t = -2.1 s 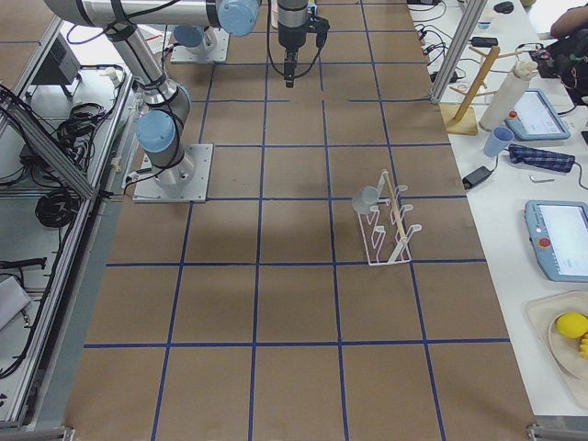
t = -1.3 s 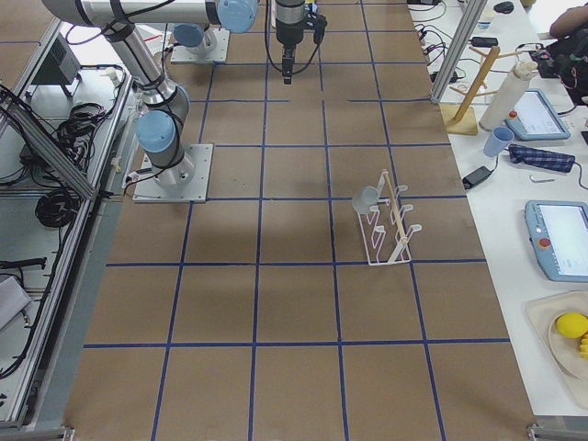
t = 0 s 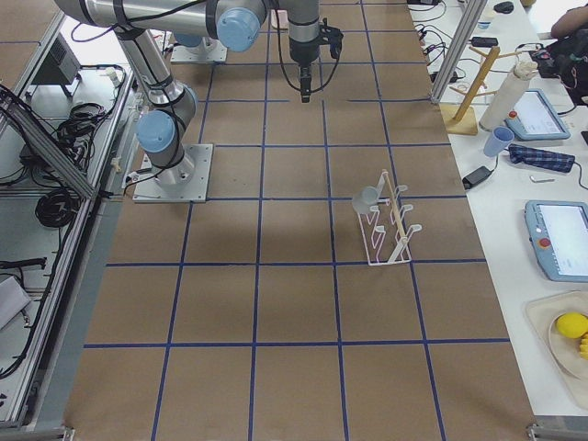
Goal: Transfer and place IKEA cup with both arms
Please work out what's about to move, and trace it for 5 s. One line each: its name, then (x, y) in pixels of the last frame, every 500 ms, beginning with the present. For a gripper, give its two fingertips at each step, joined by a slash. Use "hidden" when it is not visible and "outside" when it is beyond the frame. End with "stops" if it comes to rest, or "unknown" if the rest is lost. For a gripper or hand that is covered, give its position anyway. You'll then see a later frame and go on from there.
robot's right gripper: (305, 80)/(305, 101) (315, 101)/(322, 122) (325, 128)/(338, 148) (337, 154)/(355, 173) (351, 168)/(370, 186) (355, 178)/(373, 196) (359, 182)/(377, 201) (358, 185)/(376, 204) (358, 187)/(375, 206) stops

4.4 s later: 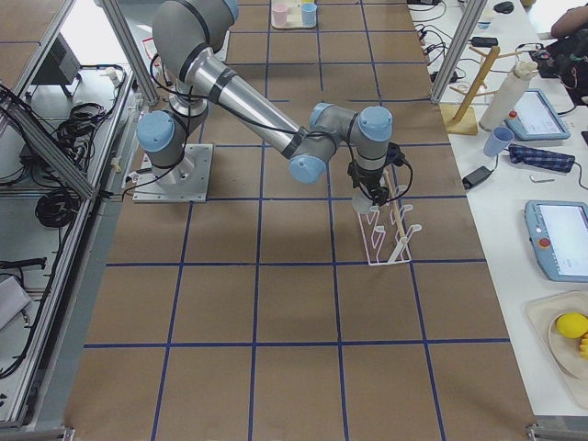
grey plastic cup: (365, 199) (365, 199) (365, 198) (365, 196) (362, 185) (356, 163) (349, 137) (335, 89) (327, 61) hidden hidden
robot's right gripper: (357, 188)/(375, 207) (358, 190)/(374, 207) (359, 191)/(372, 205) (362, 189)/(375, 203) (359, 182)/(373, 197) (355, 168)/(370, 182) (344, 129)/(357, 144) (334, 76)/(340, 94) (323, 26)/(327, 46) outside outside

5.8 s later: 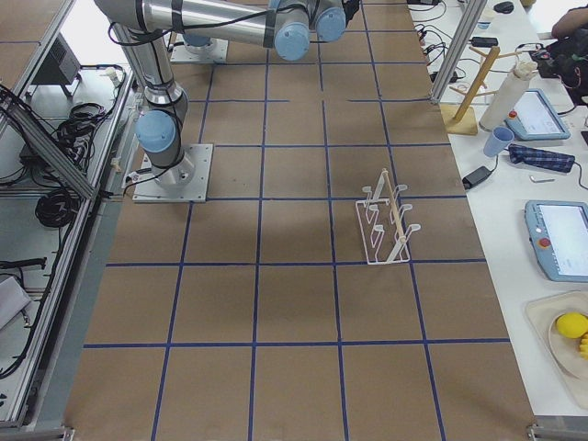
robot's left gripper: outside outside outside outside outside outside outside (308, 1)/(308, 0) outside outside outside
robot's right gripper: outside outside outside outside outside outside outside outside/(329, 20) (323, 22)/(313, 49) (311, 49)/(304, 73) (304, 63)/(300, 82)

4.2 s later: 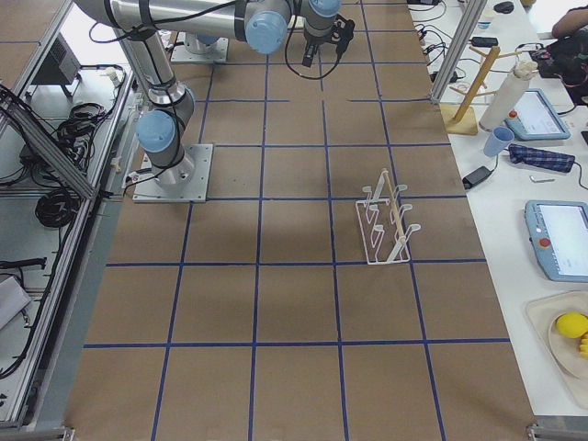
robot's right gripper: (317, 35)/(308, 62) (308, 57)/(302, 79) (304, 67)/(301, 85) (306, 70)/(303, 89) (305, 66)/(302, 85) (305, 65)/(301, 84) (305, 65)/(302, 84) (305, 66)/(301, 85) (304, 65)/(301, 84) (300, 62)/(297, 81) (298, 61)/(297, 80)

